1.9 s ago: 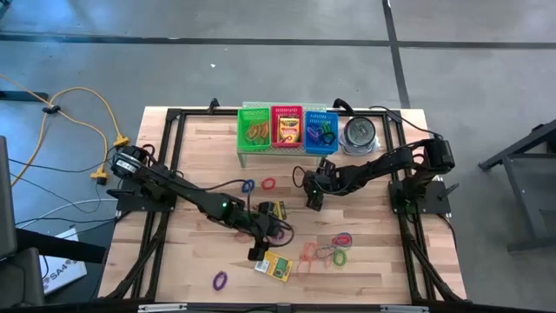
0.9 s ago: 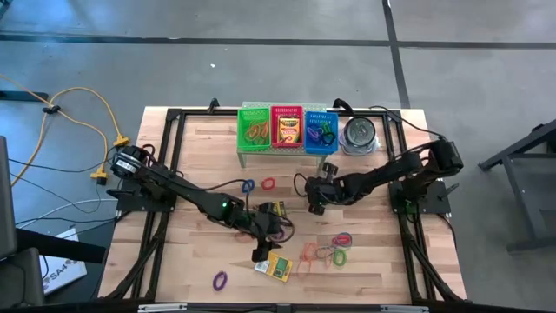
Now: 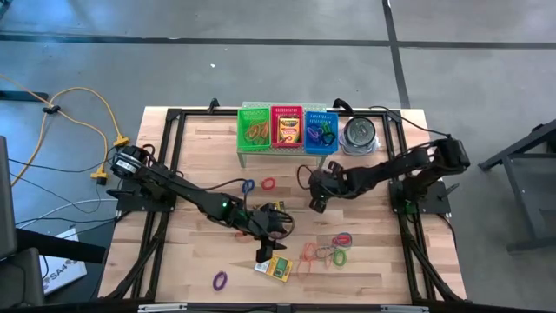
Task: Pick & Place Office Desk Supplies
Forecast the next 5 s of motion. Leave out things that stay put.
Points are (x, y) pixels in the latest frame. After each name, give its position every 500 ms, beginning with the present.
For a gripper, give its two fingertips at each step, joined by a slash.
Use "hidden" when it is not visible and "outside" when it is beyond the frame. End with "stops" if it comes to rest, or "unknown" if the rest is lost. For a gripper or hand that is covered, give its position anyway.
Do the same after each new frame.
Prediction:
robot's left gripper: (287, 234)/(287, 248) (286, 233)/(286, 248) (286, 233)/(286, 248) (286, 233)/(286, 248) (286, 233)/(286, 248) (286, 233)/(286, 248) (286, 236)/(286, 250) (293, 213)/(294, 228) (297, 216)/(295, 232) (302, 215)/(301, 229) (304, 219)/(303, 233)
robot's right gripper: (312, 190)/(316, 183) (310, 188)/(319, 176) (309, 190)/(318, 179) (312, 194)/(320, 184) (317, 191)/(317, 191) (320, 189)/(320, 189) (320, 194)/(320, 194) (309, 218)/(309, 218) (301, 231)/(301, 231) stops

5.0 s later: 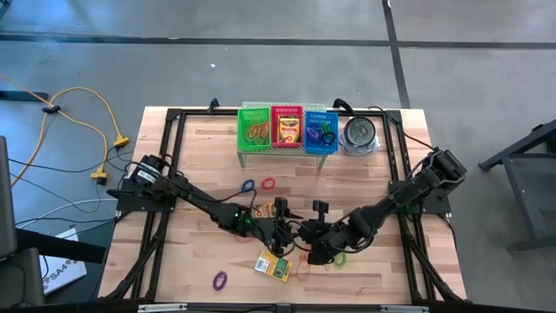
thin grey rubber band: (295, 230) (294, 229) hidden hidden hidden hidden hidden hidden hidden hidden (249, 137)
robot's left gripper: (304, 219)/(303, 233) (304, 224)/(304, 227) (304, 226)/(304, 226) (303, 226)/(303, 226) (292, 222)/(292, 222) (272, 188)/(272, 188) (259, 121)/(259, 121) (251, 109)/(256, 113) (252, 113)/(259, 118) (247, 115)/(253, 120) (244, 116)/(251, 119)
robot's right gripper: (299, 231)/(299, 231) (299, 231)/(299, 231) (297, 233)/(298, 229) (297, 238)/(299, 223) (308, 243)/(311, 228) (308, 243)/(311, 228) (307, 241)/(310, 226) stops

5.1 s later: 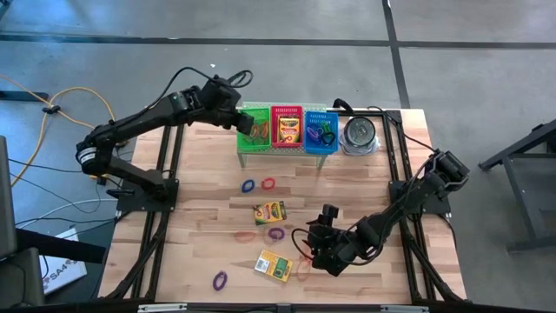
robot's left gripper: (246, 119)/(252, 122) (231, 168)/(235, 174) (225, 216)/(225, 225) (241, 228)/(240, 237) (243, 233)/(241, 242) (245, 230)/(243, 239) (241, 223)/(241, 232) (241, 226)/(241, 230) (241, 227)/(241, 227) (248, 219)/(248, 219) (258, 176)/(258, 177)

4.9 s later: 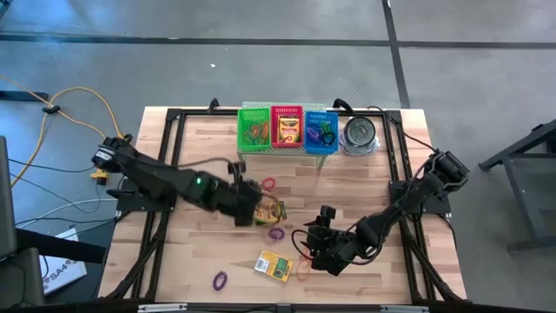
robot's left gripper: (257, 189)/(257, 189) (254, 130)/(254, 130) (246, 113)/(246, 113) (247, 111)/(251, 115) (247, 117)/(251, 122) (248, 173)/(249, 179) (245, 184)/(246, 191) (240, 186)/(240, 201) (244, 195)/(244, 209) (247, 184)/(249, 197) (248, 185)/(249, 197)

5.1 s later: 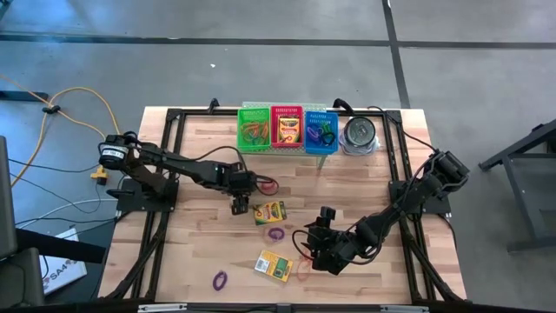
blue hair tie: hidden hidden hidden hidden hidden hidden hidden (258, 214) (269, 231) (275, 233) (276, 233)
robot's left gripper: (248, 184)/(249, 197) (250, 184)/(251, 197) (247, 185)/(248, 198) (246, 185)/(248, 198) (246, 185)/(248, 198) (244, 193)/(245, 202) (247, 199)/(247, 200) (258, 217)/(258, 217) (267, 236)/(266, 236) (274, 237)/(273, 237) (275, 235)/(275, 235)
robot's right gripper: (302, 242)/(305, 227) (302, 242)/(305, 227) (301, 240)/(304, 226) (298, 242)/(301, 227) (298, 242)/(301, 227) (299, 242)/(301, 227) (298, 242)/(301, 228) (294, 244)/(295, 230) (286, 240)/(288, 225) (280, 242)/(280, 226) (277, 239)/(276, 223)

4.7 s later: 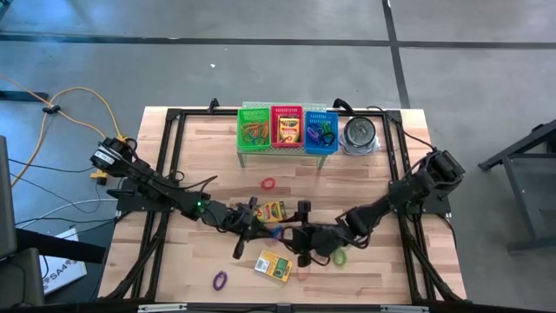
blue hair tie: (276, 232) (276, 233) (276, 233) (276, 234) (281, 233) (296, 224) (323, 181) (319, 154) (316, 133) stops
robot's left gripper: (274, 236)/(274, 236) (275, 235)/(275, 236) (278, 231)/(277, 237) (278, 230)/(277, 237) (279, 229)/(275, 246) (281, 223)/(277, 242) (281, 223)/(277, 242) (281, 223)/(277, 242) (281, 222)/(277, 241) (281, 222)/(277, 241) (276, 222)/(273, 240)
robot's right gripper: (278, 240)/(279, 224) (277, 240)/(276, 229) (279, 237)/(278, 236) (279, 237)/(279, 236) (279, 239)/(279, 239) (300, 230)/(300, 230) (326, 177)/(326, 177) (325, 135)/(325, 135) (318, 130)/(322, 127) (296, 142)/(305, 129) (301, 201)/(306, 186)

